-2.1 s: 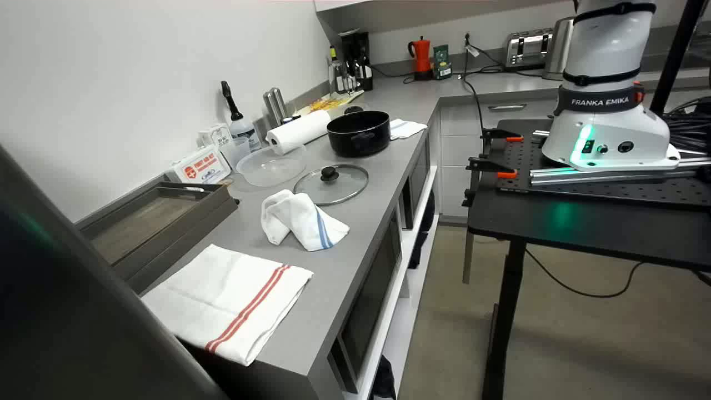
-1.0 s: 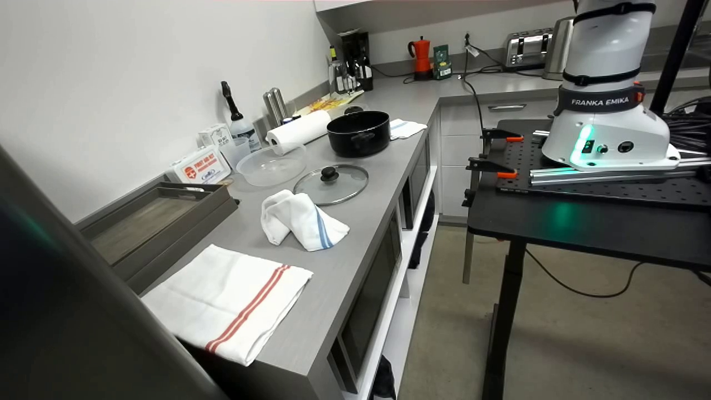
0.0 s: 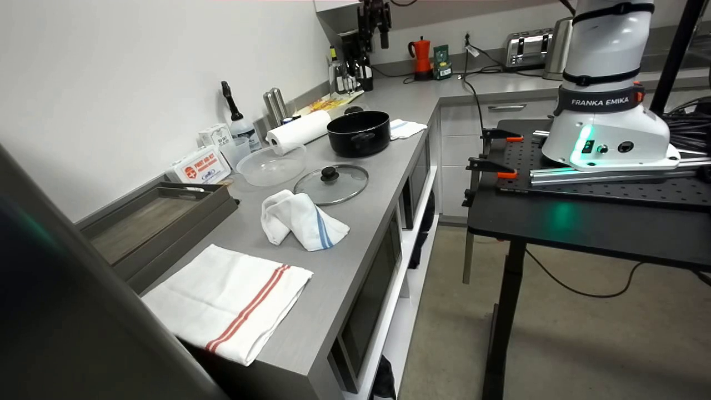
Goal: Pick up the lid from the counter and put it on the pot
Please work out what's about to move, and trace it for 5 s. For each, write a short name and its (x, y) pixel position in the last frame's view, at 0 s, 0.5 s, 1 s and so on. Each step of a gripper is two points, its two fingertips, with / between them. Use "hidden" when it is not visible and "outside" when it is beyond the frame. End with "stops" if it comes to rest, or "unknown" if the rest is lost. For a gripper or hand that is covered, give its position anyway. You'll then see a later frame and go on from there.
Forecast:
gripper: (384, 48)/(371, 54) (364, 81)/(351, 92) (345, 109)/(333, 120) (334, 131)/(323, 144) (334, 148)/(323, 161) (334, 158)/(323, 171) (333, 165)/(323, 178) (331, 170)/(324, 179) stops

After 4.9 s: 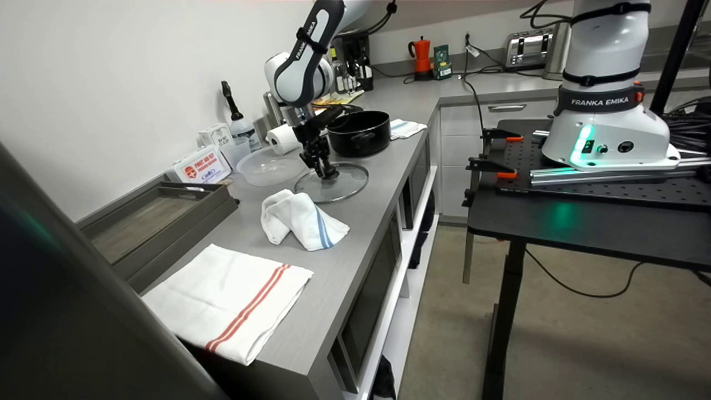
glass lid with black knob: (331, 182) (333, 181) (334, 180) (336, 179) (332, 178) (322, 157) (312, 121) (323, 97) (336, 84) (340, 89) (345, 93)
gripper: (329, 170)/(323, 177) (335, 165)/(325, 176) (339, 167)/(331, 175) (338, 167)/(332, 174) (334, 166)/(329, 173) (323, 149)/(319, 155) (317, 109)/(310, 114) (328, 84)/(319, 90) (340, 72)/(330, 77) (347, 74)/(337, 78) (351, 82)/(340, 86)

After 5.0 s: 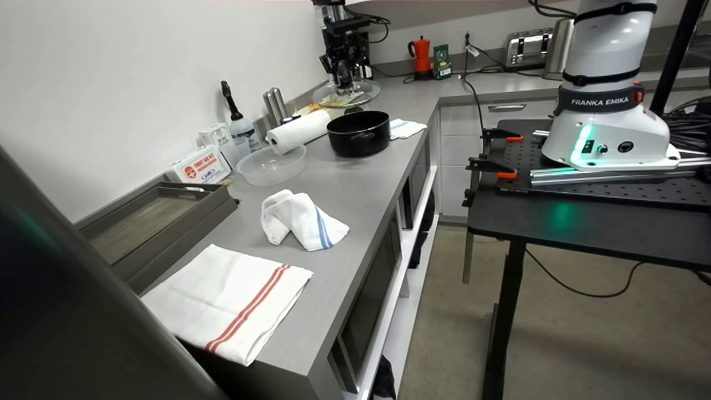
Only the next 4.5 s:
glass lid with black knob: (345, 93) (349, 102) (352, 113) (355, 116) stops
gripper: (351, 82)/(340, 86) (354, 91)/(343, 95) (356, 103)/(346, 107) (359, 106)/(348, 110) (361, 107)/(350, 111) stops

